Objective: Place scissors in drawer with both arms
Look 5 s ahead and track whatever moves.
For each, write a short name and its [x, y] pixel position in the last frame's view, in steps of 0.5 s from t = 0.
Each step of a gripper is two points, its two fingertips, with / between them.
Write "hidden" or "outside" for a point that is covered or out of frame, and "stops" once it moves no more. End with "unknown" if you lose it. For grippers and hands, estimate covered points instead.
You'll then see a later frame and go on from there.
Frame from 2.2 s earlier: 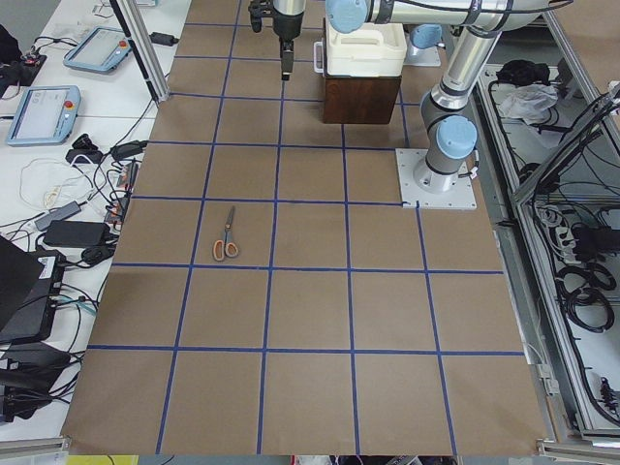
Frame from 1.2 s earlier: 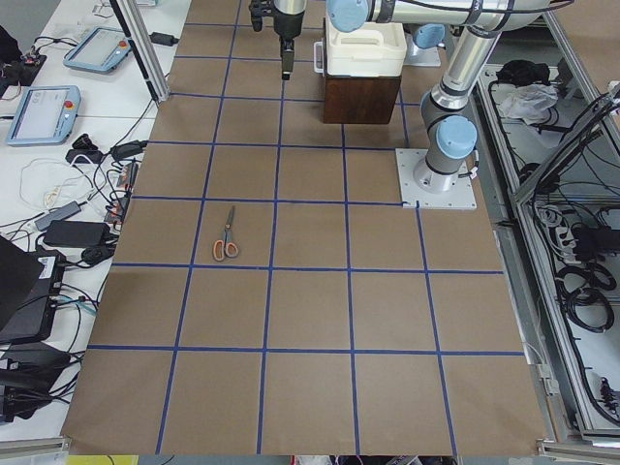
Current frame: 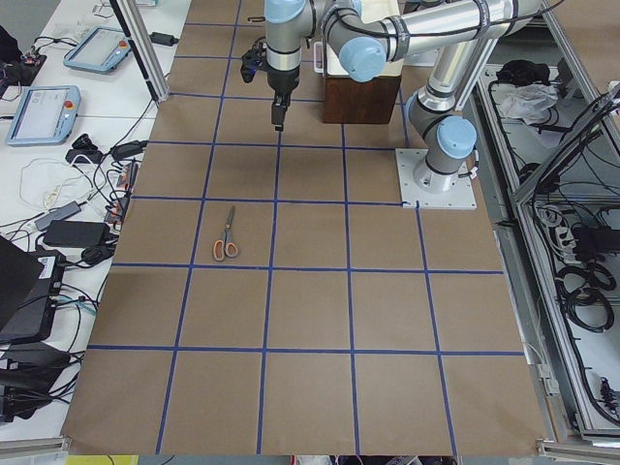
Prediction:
light wooden drawer with white handle: [348, 64] [348, 64] [348, 64] [348, 64] [348, 64] [348, 64] [347, 64] [345, 64] [341, 64] [337, 64] [333, 64]
robot's left gripper: [279, 131]/[285, 108] [278, 175]/[292, 151] [259, 208]/[280, 188] [233, 232]/[261, 220] [213, 226]/[241, 219] [208, 219]/[236, 218] [213, 233]/[241, 232] [216, 235]/[242, 234] stops
robot's right gripper: [308, 49]/[286, 50] [311, 57]/[290, 60] [310, 56]/[288, 59] [313, 53]/[291, 58] [316, 54]/[295, 59] [317, 56]/[296, 61] [317, 58]/[296, 63] [315, 61]/[294, 66] [311, 62]/[290, 67] [305, 62]/[284, 66] [301, 64]/[280, 67]

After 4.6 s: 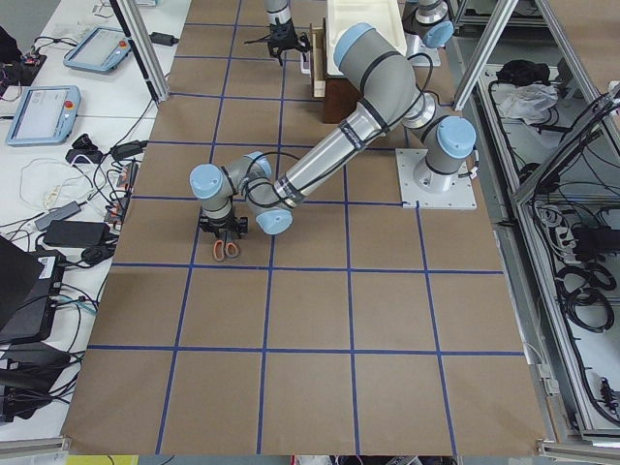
orange-handled scissors: [227, 235] [227, 235] [227, 236] [228, 237] [225, 219] [221, 193] [238, 143] [254, 105] [270, 89] [285, 74] [295, 62]
light wooden drawer with white handle: [336, 64] [332, 64] [327, 64] [321, 64] [317, 64] [313, 64] [308, 64] [304, 64] [303, 64] stops
robot's left gripper: [219, 235]/[240, 235] [220, 235]/[240, 236] [222, 236]/[238, 236] [224, 236]/[234, 236] [220, 227]/[230, 228] [219, 191]/[229, 192] [232, 143]/[243, 144] [256, 100]/[266, 100] [278, 72]/[288, 72] [289, 65]/[299, 65] [290, 67]/[299, 66]
robot's right gripper: [305, 62]/[283, 66] [300, 64]/[279, 67] [295, 61]/[274, 64] [289, 62]/[267, 64] [284, 62]/[262, 64] [280, 63]/[258, 64] [276, 61]/[253, 62] [273, 62]/[251, 62] [270, 62]/[247, 61] [268, 62]/[246, 61] [266, 55]/[243, 53]

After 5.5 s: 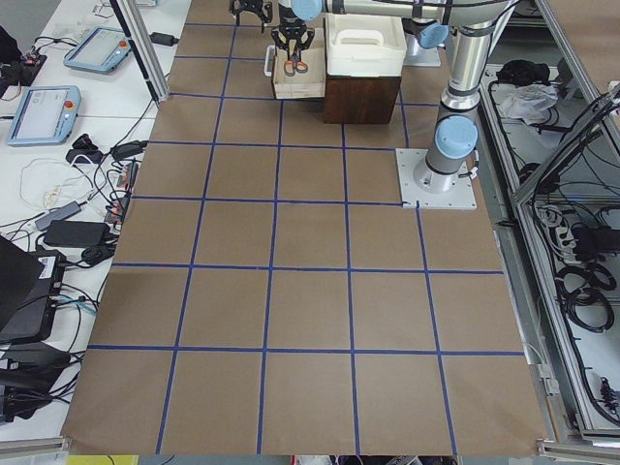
orange-handled scissors: [295, 57] [299, 52] [302, 53] [306, 55] [309, 57] [311, 59] [314, 60] stops
robot's left gripper: [290, 61]/[299, 61] [294, 54]/[303, 54] [299, 54]/[307, 54] [303, 58]/[311, 59] [304, 60]/[312, 60] [306, 59]/[314, 60] [309, 59]/[317, 59] [305, 56]/[324, 56] [301, 54]/[323, 55] [292, 52]/[315, 52] [277, 39]/[301, 42]
robot's right gripper: [262, 32]/[239, 26] [261, 13]/[244, 2] [263, 8]/outside outside outside stops

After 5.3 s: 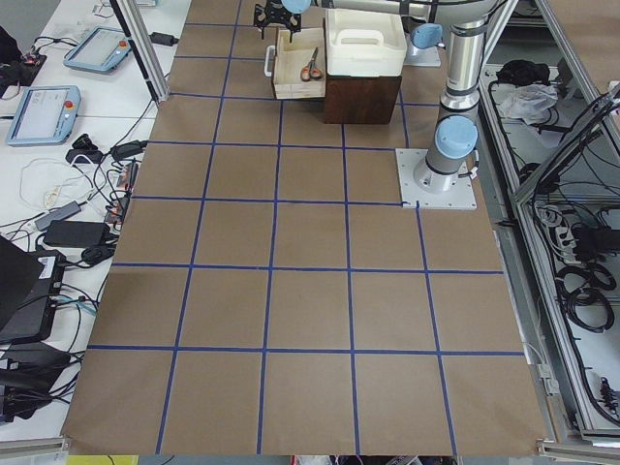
robot's left gripper: [264, 39]/[289, 42] [245, 60]/[271, 58] [252, 72]/[267, 57] [273, 72]/[277, 54] [278, 71]/[280, 53] [288, 74]/[290, 54] [299, 79]/[300, 59] stops

